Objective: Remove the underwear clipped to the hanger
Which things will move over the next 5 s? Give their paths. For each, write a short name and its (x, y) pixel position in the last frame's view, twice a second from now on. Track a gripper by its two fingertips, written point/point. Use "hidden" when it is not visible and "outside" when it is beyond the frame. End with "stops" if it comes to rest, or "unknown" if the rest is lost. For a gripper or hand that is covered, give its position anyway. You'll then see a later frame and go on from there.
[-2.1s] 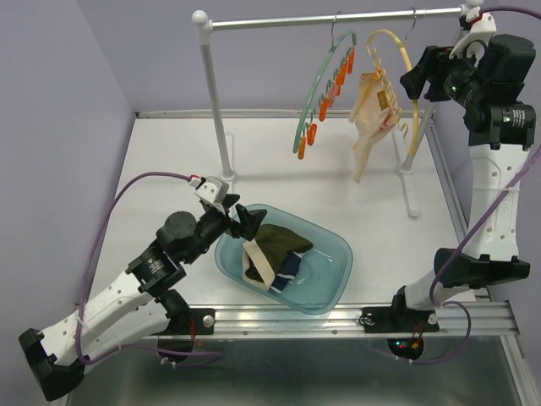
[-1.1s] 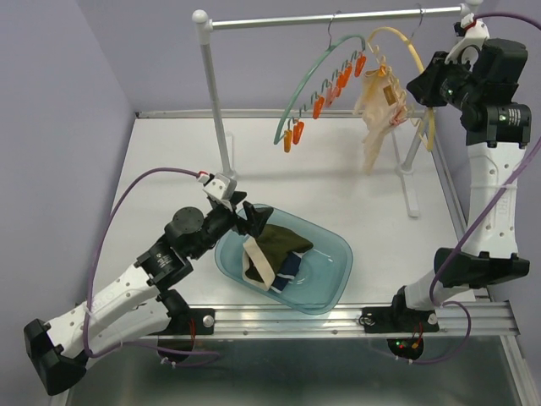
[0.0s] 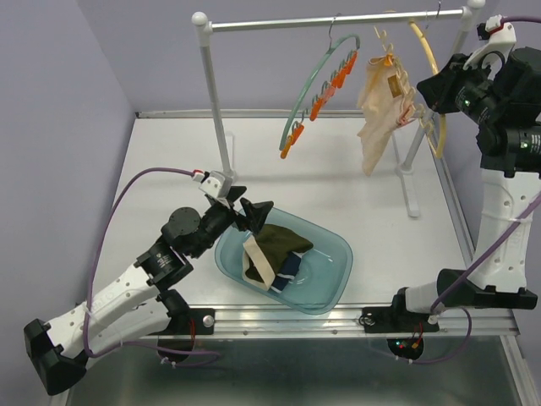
yellow clip hanger: (414, 84) (400, 125) (389, 172) (366, 192) (358, 192) (357, 190) (354, 190) (352, 190) (348, 192) (347, 194) (344, 190)
beige underwear: (384, 110) (371, 148) (361, 189) (332, 212) (332, 215) (332, 215) (331, 215) (329, 215) (327, 216) stops
robot's left gripper: (245, 187)/(272, 201) (256, 180)/(282, 196) (283, 173)/(304, 201) (294, 168)/(313, 197) (304, 168)/(319, 195) (304, 170)/(320, 195) (302, 176)/(316, 198) (298, 175)/(314, 196) (294, 171)/(311, 190) (294, 174)/(311, 194) (292, 176)/(310, 197)
robot's right gripper: (420, 81)/(424, 81) (409, 132)/(413, 131) (399, 182)/(402, 180) (377, 202)/(379, 200) (373, 202)/(375, 200) (372, 200)/(374, 199) (371, 200)/(373, 198) (368, 202)/(369, 200) (366, 202)/(367, 201) (364, 205)/(365, 203) (362, 198)/(363, 198)

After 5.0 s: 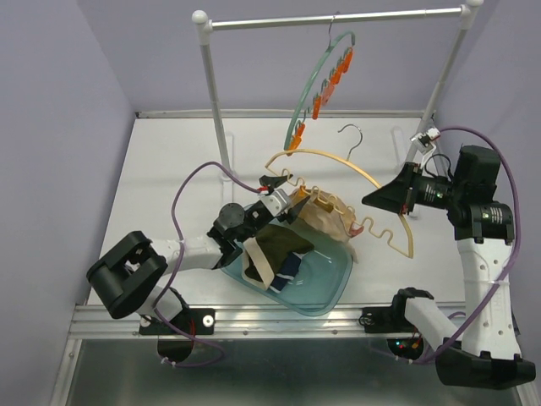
yellow clip hanger: (344, 190) (341, 190) (345, 176) (345, 174) (344, 176) (342, 180) (342, 183) (342, 183) (344, 181) (352, 173) (367, 165)
green clip hanger: (321, 87) (321, 88) (323, 87) (327, 87) (320, 89) (330, 90) (324, 90) (329, 89) (328, 88) (347, 79) (372, 72)
beige underwear: (325, 217) (325, 222) (324, 219) (323, 217) (323, 218) (323, 220) (325, 221) (322, 221) (317, 229) (317, 230) (328, 226)
robot's left gripper: (292, 176)/(310, 197) (286, 182)/(303, 205) (279, 184)/(299, 213) (282, 188)/(300, 217) (287, 181)/(305, 208) (296, 178)/(311, 202) (296, 177)/(311, 198) (301, 176)/(307, 184) (288, 167)/(309, 193) (263, 164)/(288, 190) (301, 184)/(323, 211)
robot's right gripper: (362, 198)/(363, 198) (362, 196)/(363, 196) (365, 186)/(365, 185) (365, 185)/(365, 184) (366, 190)/(366, 188) (365, 193)/(365, 192) (364, 195)/(364, 194) (364, 197)/(364, 196) (364, 194)/(364, 193) (366, 182)/(367, 181) (376, 171)/(378, 170)

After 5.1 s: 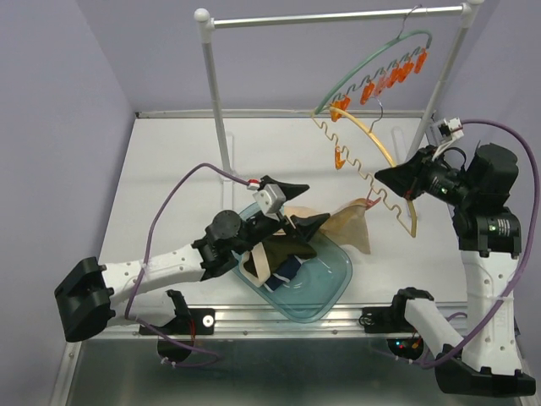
yellow clip hanger: (370, 164) (375, 163) (380, 163) (380, 164) (380, 164) (381, 165) (386, 179) (387, 201) (376, 202) (365, 162) (370, 119)
green clip hanger: (377, 70) (382, 70) (390, 69) (391, 69) (391, 69) (393, 69) (400, 76) (407, 86) (408, 86) (412, 83) (410, 79)
robot's left gripper: (307, 185)/(328, 213) (344, 185)/(365, 215) (362, 195)/(382, 225) (364, 187)/(386, 213) (370, 187)/(387, 208) (375, 192)/(386, 205) (340, 195)/(358, 218) (310, 192)/(332, 215) (286, 194)/(311, 214) (261, 201)/(290, 217) (252, 202)/(281, 213)
robot's right gripper: (376, 171)/(378, 170) (383, 171)/(386, 170) (386, 169)/(388, 169) (386, 170)/(388, 170) (386, 171)/(388, 170) (385, 171)/(388, 170) (391, 188)/(393, 187) (393, 218)/(396, 216) (382, 215)/(384, 212) (374, 174)/(376, 173) (377, 117)/(379, 117)

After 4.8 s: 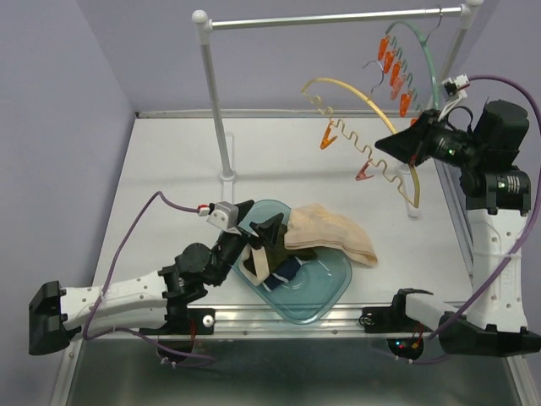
yellow clip hanger: (366, 134) (374, 103) (381, 82) (382, 82) (372, 82) (374, 84) (373, 81) (375, 82) (374, 80) (374, 83) (369, 83)
beige underwear: (330, 234) (330, 234) (330, 234) (330, 234) (330, 234) (330, 234) (330, 233) (329, 220) (333, 184) (285, 232) (282, 249)
robot's left gripper: (252, 200)/(281, 213) (255, 204)/(284, 215) (260, 206)/(289, 219) (285, 202)/(311, 224) (308, 202)/(329, 229) (345, 211)/(358, 237) (346, 222)/(361, 241) (346, 217)/(346, 217) (324, 151)/(324, 151) (297, 194)/(297, 194) (297, 235)/(305, 242)
robot's right gripper: (377, 141)/(378, 140) (381, 100)/(383, 100) (388, 83)/(390, 83) (386, 84)/(389, 84) (387, 83)/(413, 78) (415, 116)/(455, 111) (411, 143)/(449, 143) (410, 152)/(447, 153) (413, 163)/(450, 167) (408, 177)/(443, 183) (404, 187)/(439, 190)

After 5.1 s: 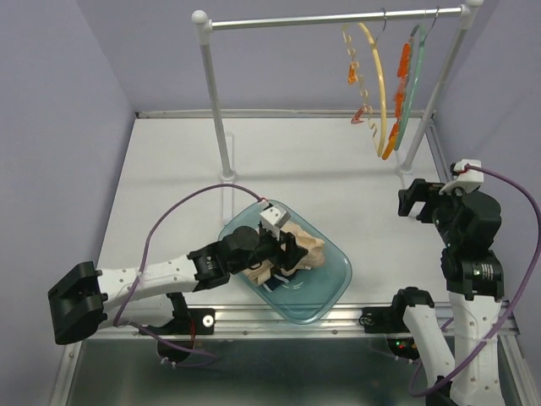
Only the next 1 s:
robot's left gripper: (290, 235)/(307, 250) (260, 205)/(286, 219) (172, 177)/(202, 168)
robot's right gripper: (402, 188)/(436, 190) (414, 187)/(447, 196) (430, 188)/(464, 202)

